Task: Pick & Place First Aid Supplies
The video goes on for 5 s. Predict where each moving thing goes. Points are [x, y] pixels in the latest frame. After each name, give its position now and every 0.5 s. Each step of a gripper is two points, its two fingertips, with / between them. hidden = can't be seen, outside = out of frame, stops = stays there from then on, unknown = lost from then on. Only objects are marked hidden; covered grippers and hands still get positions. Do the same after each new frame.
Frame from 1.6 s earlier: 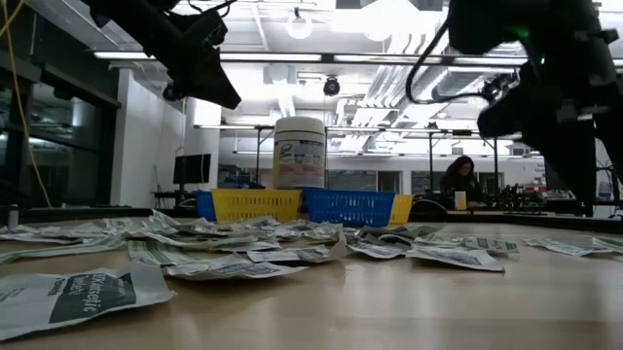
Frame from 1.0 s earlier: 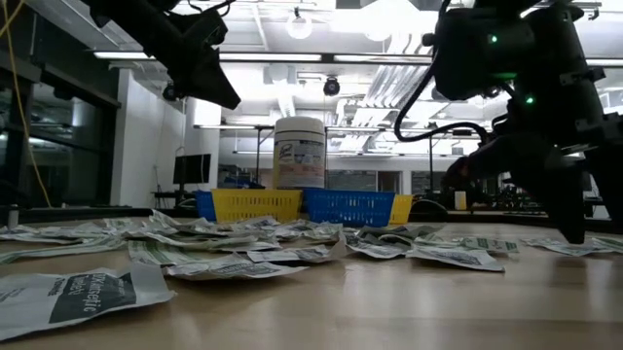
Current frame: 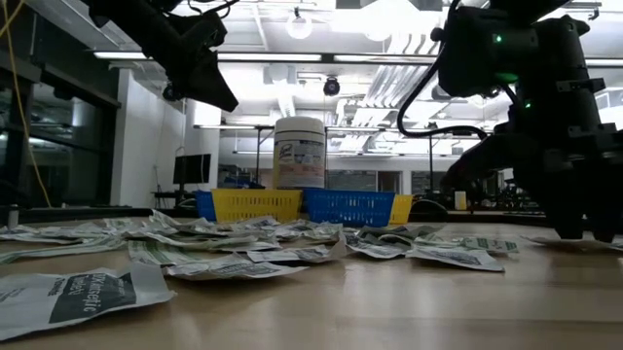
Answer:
white antiseptic wipe packet: [566, 242] [582, 244] [608, 228] [533, 180] [387, 68] [326, 7] [315, 2] [307, 2] [304, 16] [306, 49] [299, 101]
robot's left gripper: [233, 109]/[237, 105] [233, 109]/[237, 104] [234, 108]/[237, 104] [243, 98]/[246, 93] [272, 49]/[273, 37] [291, 14]/outside outside outside outside [306, 8]/[306, 7] [282, 96]/[282, 96]
robot's right gripper: [604, 264]/outside [605, 264]/[608, 263] [602, 228]/[602, 228] [508, 159]/[508, 159] [389, 51]/[389, 51] outside outside outside outside outside/[334, 0] [340, 16]/[343, 42]

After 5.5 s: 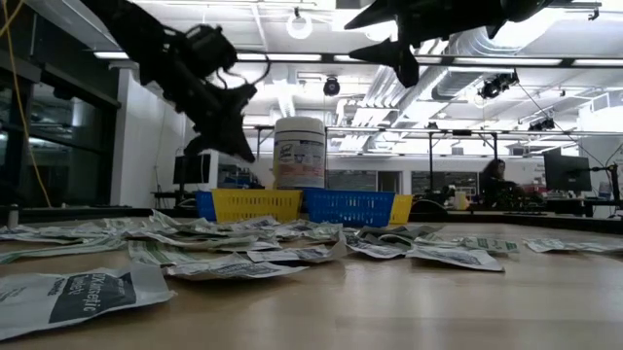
white antiseptic wipe packet: [270, 170] [265, 193] hidden hidden hidden hidden hidden hidden hidden hidden hidden
white antiseptic wipe packet: [600, 247] [600, 247] [600, 247] [600, 247] [600, 247] [600, 247] [600, 247] [602, 248] [605, 246] [605, 240] [605, 234]
robot's left gripper: [252, 164]/[252, 164] [259, 186]/[259, 186] [258, 189]/[265, 183] [249, 168]/[258, 162] [258, 122]/[265, 114] [258, 95]/[264, 82] [250, 77]/[253, 60] [246, 80]/[249, 63] stops
robot's right gripper: [344, 29]/[349, 54] [345, 34]/[350, 58] [344, 34]/[350, 58] [348, 47]/[354, 71] [395, 111]/[410, 133] [504, 128]/[510, 150] [593, 133]/[616, 152] outside outside outside outside

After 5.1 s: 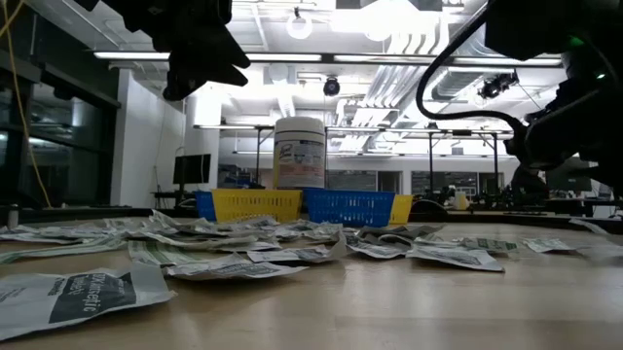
white antiseptic wipe packet: [605, 232] [569, 192] [438, 47] hidden hidden hidden hidden [291, 92] [272, 138] [257, 172] hidden
robot's left gripper: [245, 81]/[247, 64] [247, 78]/[250, 61] [283, 4]/outside outside outside outside outside [320, 56]/[320, 56] [282, 151]/[282, 151] [275, 170]/[275, 169] [273, 167]/[274, 165]
robot's right gripper: outside [580, 203]/[580, 203] [435, 57]/[435, 57] outside outside outside outside [351, 4]/[348, 30] [367, 55]/[373, 72] [371, 64]/[378, 81] [386, 82]/[395, 99]

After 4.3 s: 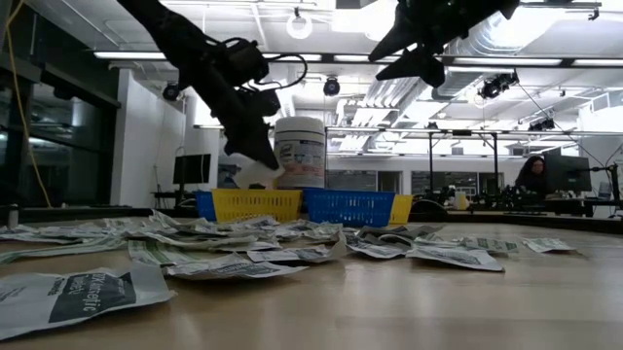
white antiseptic wipe packet: [550, 245] [550, 245] [550, 245] [550, 245] [550, 245] [550, 245] [545, 244] [531, 237] [508, 201] [448, 113] [392, 29]
robot's left gripper: [276, 169]/[276, 169] [275, 170]/[276, 169] [261, 165]/[262, 164] [265, 148]/[265, 144] [270, 142]/[271, 136] [271, 138]/[272, 132] [270, 138]/[272, 132] [266, 140]/[268, 134] [268, 138]/[270, 131] [335, 76]/[337, 66] [355, 28]/[358, 17]
robot's right gripper: [369, 62]/[376, 78] [378, 75]/[387, 91] [411, 98]/[423, 115] [493, 137]/[505, 151] [550, 210]/[546, 221] [542, 215]/[533, 218] [554, 249]/[541, 245] [551, 262]/[549, 259] [532, 229]/[532, 229] [439, 123]/[439, 123] [405, 34]/[405, 34]

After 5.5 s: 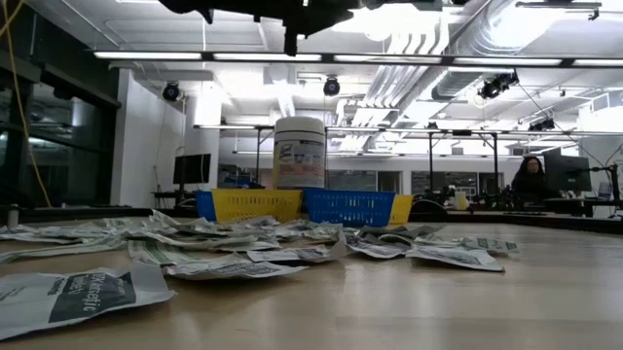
white antiseptic wipe packet: [358, 3] [355, 4] [356, 3] [348, 32] [286, 128] [277, 157] [268, 182] [261, 193] hidden hidden hidden
robot's left gripper: [353, 16]/[357, 6] [352, 18]/[356, 9] [354, 15]/[354, 14] [343, 49]/[343, 49] [273, 137]/[273, 137] [259, 168]/[259, 168] [254, 187]/[255, 186] [244, 187]/[248, 184] [231, 169]/[235, 168] [242, 132]/[246, 129] [245, 91]/[250, 85]
robot's right gripper: outside [357, 2]/[357, 2] [359, 10]/[359, 10] outside outside [392, 0]/outside [401, 3]/outside [401, 1]/outside outside outside [410, 80]/[420, 101]

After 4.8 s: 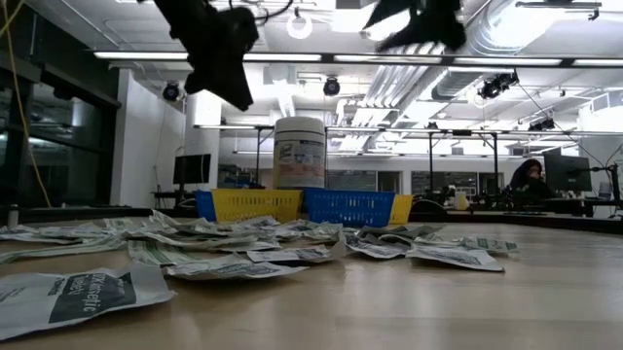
small first aid packet: hidden hidden hidden hidden hidden hidden hidden hidden [518, 155] [433, 108] [406, 124]
robot's left gripper: [246, 109]/[250, 104] [239, 71]/[241, 63] [211, 54]/[209, 44] [212, 54]/[210, 45] [215, 55]/[214, 47] [217, 55]/[216, 48] [217, 55]/[216, 48] [218, 56]/[218, 49] [232, 51]/[235, 45] [239, 70]/[242, 66] [235, 115]/[237, 110]
robot's right gripper: [362, 31]/[376, 50] [569, 116]/[573, 133] outside outside outside outside outside outside [520, 152]/[520, 153] [447, 113]/[447, 113] [415, 137]/[415, 137]

